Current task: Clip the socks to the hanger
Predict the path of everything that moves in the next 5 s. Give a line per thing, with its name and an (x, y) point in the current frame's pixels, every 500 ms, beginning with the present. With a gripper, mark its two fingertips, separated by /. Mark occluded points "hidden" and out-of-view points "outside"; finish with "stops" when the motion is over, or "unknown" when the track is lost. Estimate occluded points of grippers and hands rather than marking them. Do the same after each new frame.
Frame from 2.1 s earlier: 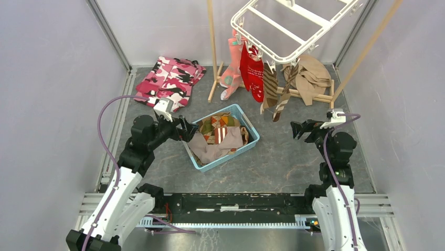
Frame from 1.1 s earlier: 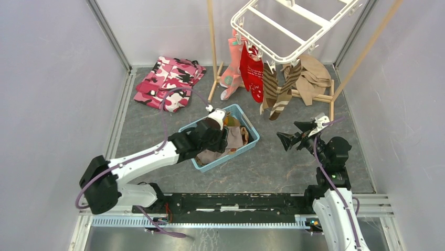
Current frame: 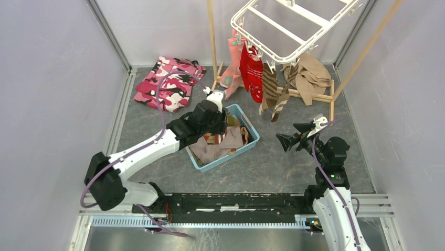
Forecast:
taupe sock with red striped cuff: (229, 137) (228, 136) (229, 130) (241, 127) (245, 142) (253, 141) (257, 142) (258, 142) (259, 143) (255, 145) (247, 142)
robot's left gripper: (218, 122)/(227, 125) (221, 132)/(221, 132) (222, 110)/(222, 110) (245, 113)/(245, 113) (252, 123)/(252, 123) (246, 117)/(248, 134) (233, 121)/(239, 126) (241, 138)/(246, 133) (248, 131)/(248, 131) (246, 129)/(246, 129) (246, 128)/(246, 128)
robot's right gripper: (277, 134)/(292, 124) (276, 135)/(292, 125) (275, 135)/(290, 125) (264, 135)/(275, 117) (244, 147)/(249, 128) (247, 135)/(247, 135) (251, 137)/(251, 137) (251, 137)/(251, 137) (251, 138)/(251, 138) (251, 147)/(252, 144) (250, 155)/(259, 135)

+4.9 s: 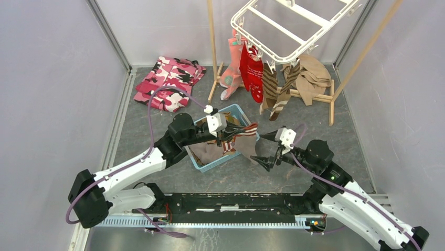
taupe sock with red striped cuff: (247, 142) (249, 144) (249, 146) (263, 140) (277, 134) (290, 129) (291, 128) (289, 129) (287, 130) stops
wooden stand: (289, 52) (289, 52) (289, 52) (289, 52) (289, 52) (289, 52) (283, 53) (249, 57) (220, 60) stops
white clip hanger: (296, 17) (296, 17) (296, 17) (296, 17) (296, 17) (295, 17) (290, 18) (253, 24) (207, 24) stops
brown striped sock: (270, 87) (270, 87) (270, 87) (270, 87) (270, 87) (270, 87) (269, 88) (256, 95) (223, 95) (235, 93) (241, 89)
brown striped sock: (286, 92) (286, 92) (286, 92) (286, 92) (286, 92) (286, 92) (285, 92) (272, 95) (236, 92) (246, 84) (254, 72)
pink camouflage cloth: (169, 83) (169, 83) (169, 83) (169, 83) (169, 83) (169, 83) (168, 84) (162, 85) (140, 86) stops
tan cloth: (309, 78) (309, 78) (309, 78) (309, 78) (309, 78) (309, 78) (306, 77) (291, 74) (276, 72) stops
robot's left gripper: (245, 129)/(245, 129) (246, 129)/(246, 129) (245, 130)/(245, 130) (237, 114)/(244, 131) (202, 68)/(218, 69) (208, 42)/(221, 43) (212, 41)/(212, 41) (173, 47)/(173, 47) (143, 49)/(149, 48) (126, 55)/(138, 46) (144, 79)/(154, 73)
robot's right gripper: (250, 156)/(258, 136) (249, 146)/(259, 127) (248, 138)/(252, 130) (257, 129)/(257, 129) (288, 116)/(288, 116) (295, 115)/(295, 115) (295, 115)/(295, 115) (294, 115)/(294, 115) (289, 116)/(289, 116) (284, 115)/(284, 115) (288, 113)/(288, 113)

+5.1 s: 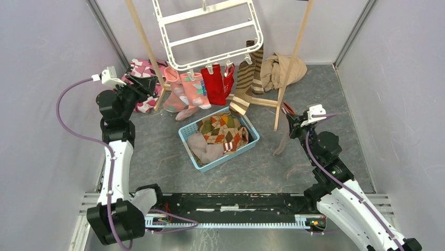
taupe sock with red striped cuff: (284, 130) (282, 129) (283, 132) (284, 132) (284, 135) (285, 136) (285, 137) (285, 137) (284, 137) (280, 136) (276, 137)
brown striped sock: (242, 88) (244, 86) (244, 86) (244, 86) (245, 85) (246, 86) (238, 85) (222, 87) (202, 90) (175, 85) (158, 75)
brown striped sock: (256, 68) (255, 64) (253, 73) (253, 74) (254, 69) (255, 66) (255, 65) (253, 71) (244, 84) (225, 95) (207, 97)
robot's left gripper: (147, 81)/(156, 77) (154, 86)/(162, 83) (174, 82)/(180, 83) (236, 115)/(245, 122) (238, 97)/(252, 104) (238, 82)/(247, 86) (239, 85)/(239, 85) (220, 86)/(220, 86) (191, 84)/(191, 84) (167, 77)/(167, 77) (147, 60)/(147, 60)
robot's right gripper: (287, 113)/(287, 113) (284, 115)/(284, 115) (284, 116)/(284, 116) (284, 117)/(284, 117) (286, 117)/(286, 117) (286, 119)/(286, 119) (287, 119)/(287, 119) (286, 119)/(286, 119) (284, 119)/(284, 119) (280, 120)/(280, 120) (274, 123)/(274, 123)

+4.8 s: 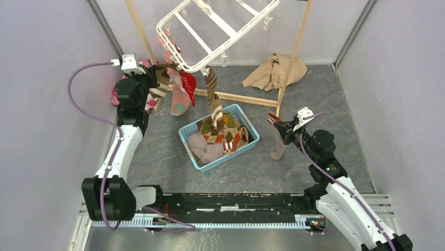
taupe sock with red striped cuff: (277, 137) (275, 138) (273, 138) stops
white clip hanger: (216, 20) (212, 19) (211, 18) (211, 18) (212, 19) (212, 20) (212, 21) (211, 21) (208, 23) stops
brown striped sock: (161, 79) (153, 65) (148, 52) (150, 53) (148, 67) (154, 74) (169, 91) (195, 95) (201, 94) (215, 97) (209, 94)
brown striped sock: (214, 97) (191, 97) (188, 94) (174, 90) (194, 95) (194, 99) (198, 98) (209, 96) (220, 92) (229, 90) (220, 90)
robot's left gripper: (153, 66)/(153, 66) (144, 51)/(144, 51) (140, 34)/(140, 34) (143, 38)/(145, 37) (128, 60)/(140, 54) (130, 68)/(143, 61) (135, 85)/(148, 75) (152, 86)/(162, 83) (217, 112)/(222, 122) (246, 104)/(259, 111) (237, 92)/(251, 95)
robot's right gripper: (275, 122)/(275, 122) (272, 123)/(272, 123) (269, 125)/(269, 125) (268, 126)/(268, 126) (265, 127)/(265, 127) (263, 128)/(263, 128) (262, 128)/(262, 128) (262, 128)/(262, 128) (263, 128)/(263, 128) (267, 127)/(267, 127) (270, 127)/(270, 127)

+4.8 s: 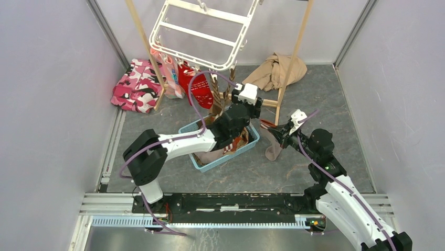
taupe sock with red striped cuff: (270, 140) (271, 141) (271, 141) (271, 141) (270, 142) (268, 142) (267, 142) (265, 141) (261, 141) (259, 138) (255, 136)
white clip hanger: (206, 24) (207, 23) (208, 20) (207, 15) (208, 15) (209, 15) (209, 16) (208, 17) (210, 17) stops
brown striped sock: (217, 97) (192, 86) (171, 80) (155, 73) (155, 72) (157, 74) (159, 79) (162, 84) (173, 87) (176, 90) (186, 93)
brown striped sock: (228, 92) (202, 84) (179, 82) (160, 78) (159, 76) (161, 76) (166, 80) (171, 83) (182, 90) (184, 93) (194, 93)
robot's left gripper: (246, 94)/(260, 98) (204, 88)/(218, 89) (161, 74)/(175, 69) (152, 59)/(164, 54) (157, 55)/(167, 50) (157, 70)/(166, 64) (165, 82)/(174, 76) (166, 86)/(174, 81) (163, 98)/(174, 92) (174, 105)/(186, 108) (200, 100)/(208, 119)
robot's right gripper: (269, 127)/(269, 127) (269, 127)/(269, 127) (269, 128)/(269, 128) (269, 128)/(269, 128) (268, 129)/(268, 129) (265, 130)/(265, 130) (262, 130)/(262, 130) (261, 130)/(261, 130) (259, 129)/(259, 129) (257, 126)/(257, 126) (251, 123)/(251, 123)

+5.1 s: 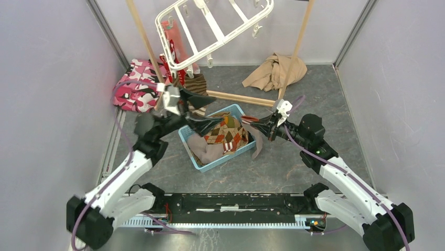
brown striped sock: (191, 94) (191, 93) (180, 91) (175, 88) (172, 85) (176, 93) (173, 90) (169, 87) (170, 87) (169, 87) (177, 92)
brown striped sock: (198, 94) (199, 92) (186, 90) (180, 88) (177, 87) (179, 94) (180, 94) (177, 86) (177, 84) (175, 87) (181, 95)
robot's left gripper: (215, 98)/(223, 116) (220, 75)/(236, 88) (200, 60)/(218, 71) (198, 60)/(213, 71) (189, 58)/(202, 67) (192, 59)/(203, 68) (194, 55)/(204, 64) (193, 53)/(202, 61) (186, 51)/(195, 58) (187, 51)/(192, 57) (189, 53)/(191, 54)

